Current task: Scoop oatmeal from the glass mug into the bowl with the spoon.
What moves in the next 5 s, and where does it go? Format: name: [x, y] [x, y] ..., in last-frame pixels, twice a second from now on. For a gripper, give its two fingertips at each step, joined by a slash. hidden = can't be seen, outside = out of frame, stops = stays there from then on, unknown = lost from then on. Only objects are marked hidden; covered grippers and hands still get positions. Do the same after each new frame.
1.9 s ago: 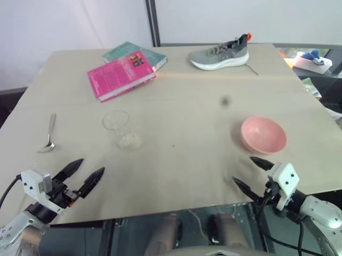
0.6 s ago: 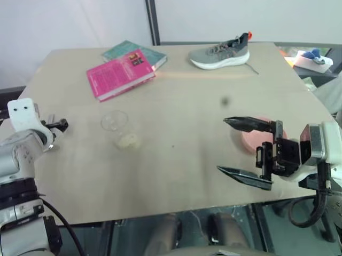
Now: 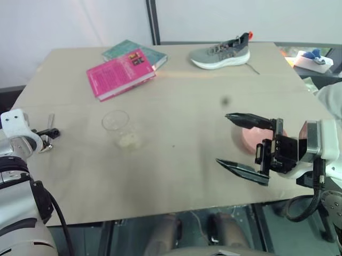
metal spoon: [50, 135] [44, 136] [56, 92] [128, 32] [158, 35] [167, 38] [204, 68] [213, 82] [216, 84] [216, 77] [214, 71]
clear glass mug with oatmeal: [122, 131] [122, 131] [121, 131] [113, 132] [111, 133] [110, 133] [113, 132] [113, 132] [114, 129] [128, 106] [157, 93]
left gripper: [37, 140]/[52, 140] [42, 139]/[46, 139] [56, 93]/[60, 95] [128, 25]/[132, 30] [150, 38]/[153, 43] [126, 34]/[142, 50] [86, 98]/[100, 107] [92, 116]/[106, 124] [106, 115]/[112, 118] [120, 90]/[124, 93] [148, 73]/[151, 78]
right gripper: [224, 116]/[215, 159] [226, 118]/[216, 162] [222, 90]/[205, 119] [185, 33]/[164, 41] [172, 19]/[163, 22] [181, 13]/[176, 16] [220, 50]/[215, 51] [229, 65]/[225, 67] [232, 67]/[228, 69] [231, 60]/[226, 62] [225, 54]/[221, 56]

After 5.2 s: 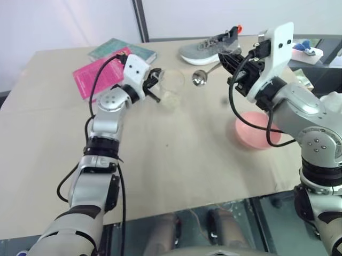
metal spoon: [213, 68] [220, 58] [219, 57] [207, 76] [202, 88] [213, 88] [223, 89] [233, 89] [249, 88] [262, 87] [273, 89]
clear glass mug with oatmeal: [170, 89] [172, 92] [175, 93] [181, 92] [188, 91] [200, 92] [212, 92] [221, 93] [224, 96] [225, 99] [222, 101]
left gripper: [161, 68]/[162, 74] [163, 70]/[167, 73] [166, 71]/[169, 74] [172, 70]/[176, 74] [180, 70]/[184, 74] [191, 71]/[196, 75] [202, 71]/[208, 76] [211, 72]/[217, 78] [216, 77]/[222, 84] [219, 80]/[224, 87] [219, 82]/[223, 89]
right gripper: [222, 52]/[218, 54] [227, 41]/[223, 44] [225, 40]/[221, 43] [208, 61]/[204, 64] [200, 75]/[195, 77] [215, 75]/[211, 78] [230, 75]/[226, 78] [245, 75]/[240, 78] [265, 74]/[261, 76] [280, 73]/[277, 76] [294, 76]/[290, 78]

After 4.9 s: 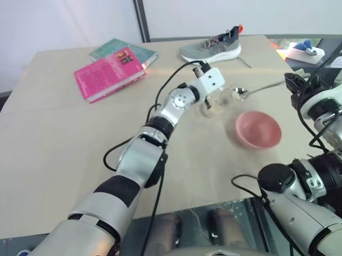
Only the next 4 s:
metal spoon: [268, 86] [293, 101] [297, 112] [286, 109] [259, 78] [215, 91] [188, 101] [165, 102] [168, 102]
clear glass mug with oatmeal: [223, 100] [220, 102] [219, 102] [214, 101] [211, 100] [207, 95] [181, 100] [159, 106] [163, 106]
left gripper: [219, 82]/[223, 89] [219, 84]/[223, 91] [216, 83]/[221, 91] [212, 82]/[216, 90] [206, 80]/[212, 87] [197, 75]/[201, 78] [170, 86]/[173, 89] [145, 96]/[149, 100] [130, 101]/[152, 106]
right gripper: [288, 73]/[284, 75] [316, 89]/[312, 91] [315, 96]/[310, 98] [293, 92]/[289, 94] [278, 58]/[274, 60] [226, 74]/[221, 76] [207, 85]/[188, 95] [224, 124]/[209, 150] [230, 126]/[215, 153]

